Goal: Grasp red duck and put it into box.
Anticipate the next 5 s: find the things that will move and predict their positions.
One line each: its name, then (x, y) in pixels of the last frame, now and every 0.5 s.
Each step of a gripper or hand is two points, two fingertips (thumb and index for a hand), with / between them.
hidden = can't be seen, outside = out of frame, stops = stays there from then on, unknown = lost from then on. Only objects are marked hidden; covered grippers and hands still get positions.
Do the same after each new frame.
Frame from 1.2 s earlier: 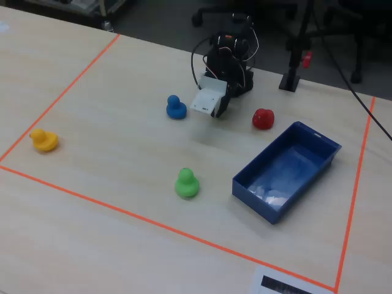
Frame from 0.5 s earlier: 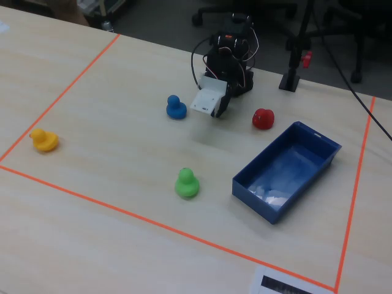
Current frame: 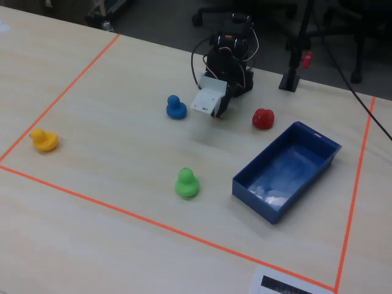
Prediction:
human hand: outside outside outside (35, 7)/(28, 14) (32, 15)/(27, 20) stops
gripper: (214, 118)/(214, 118) (214, 118)/(214, 118) (214, 118)/(214, 118) (211, 116)/(211, 116) (225, 91)/(230, 92) (236, 100)/(260, 109) (247, 100)/(271, 108) (251, 108)/(274, 116) (254, 112)/(277, 120) (254, 116)/(278, 124) (250, 120)/(268, 126)

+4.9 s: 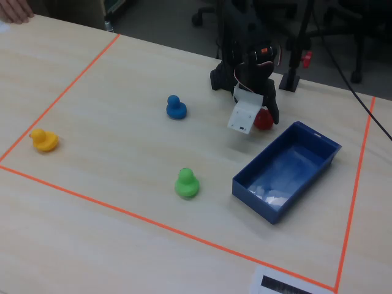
red duck: (263, 119) (252, 115) (260, 102) (277, 134) (277, 164) (280, 174) stops
gripper: (251, 119)/(273, 127) (248, 118)/(252, 119) (258, 107)/(262, 107) (275, 141)/(279, 142) (276, 166)/(280, 168) (263, 147)/(281, 153) (198, 114)/(198, 114) (201, 118)/(201, 118) (209, 116)/(209, 116) (209, 116)/(209, 117) unknown

